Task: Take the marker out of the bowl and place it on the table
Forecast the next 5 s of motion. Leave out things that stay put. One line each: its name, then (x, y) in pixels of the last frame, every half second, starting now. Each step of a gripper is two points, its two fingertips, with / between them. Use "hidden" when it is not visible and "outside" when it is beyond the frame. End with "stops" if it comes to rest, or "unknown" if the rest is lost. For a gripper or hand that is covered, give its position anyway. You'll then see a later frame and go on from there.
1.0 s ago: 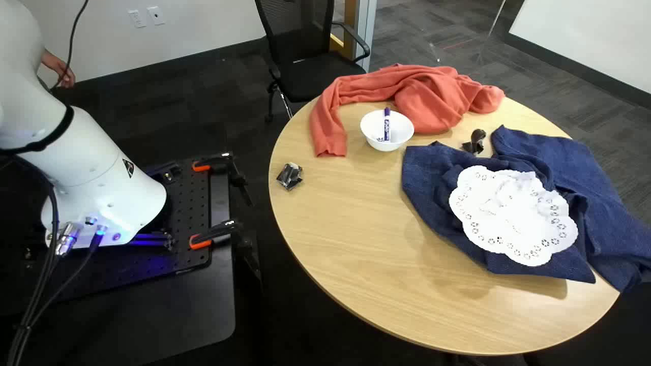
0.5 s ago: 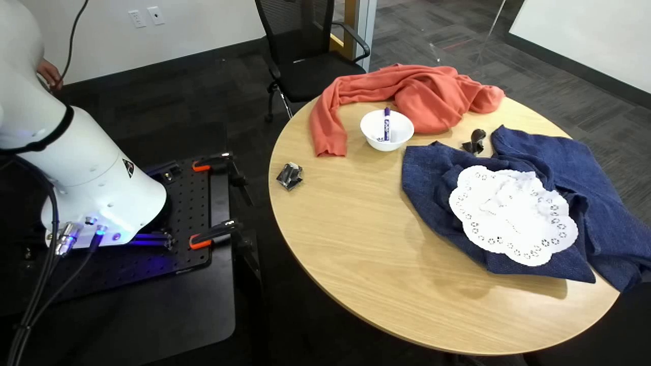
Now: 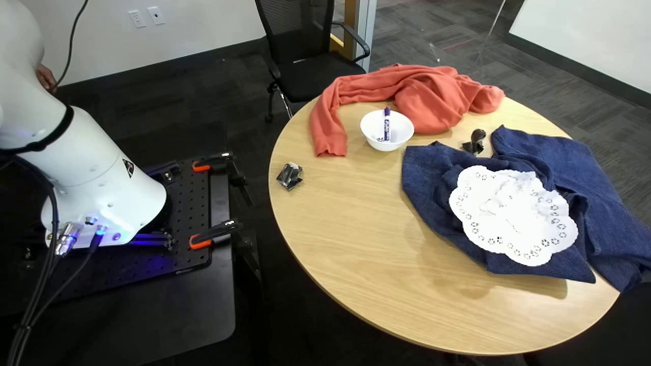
gripper: (316, 6)/(294, 1) (364, 17)/(329, 12) (378, 23)/(341, 16) (382, 27)/(345, 22) (398, 65)/(361, 60) (397, 81)/(362, 77) (396, 84)/(362, 80) (400, 98)/(366, 94) (393, 113)/(370, 109) (397, 119)/(374, 116) (399, 126)/(379, 123)

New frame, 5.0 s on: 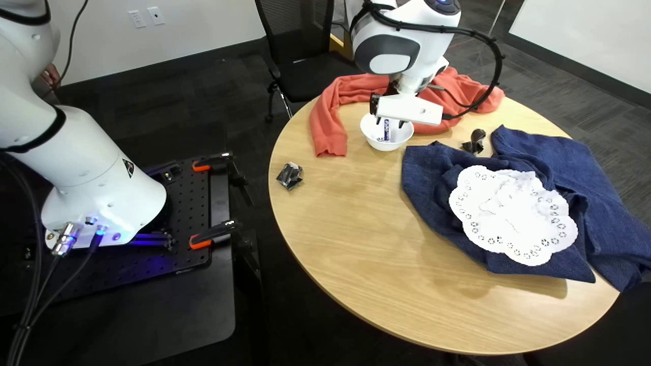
purple and white marker: (387, 124) (387, 124) (387, 124) (391, 111) (394, 97) (391, 89) (375, 103) (359, 133) (347, 158) (348, 172) (349, 184)
gripper: (399, 126)/(379, 123) (400, 128)/(379, 125) (393, 130)/(382, 128) (393, 122)/(388, 122) (399, 95)/(393, 95) (398, 83)/(391, 83) (382, 100)/(376, 98) (365, 131)/(359, 127) (352, 162)/(348, 157) (350, 182)/(348, 176) (366, 184)/(358, 163)

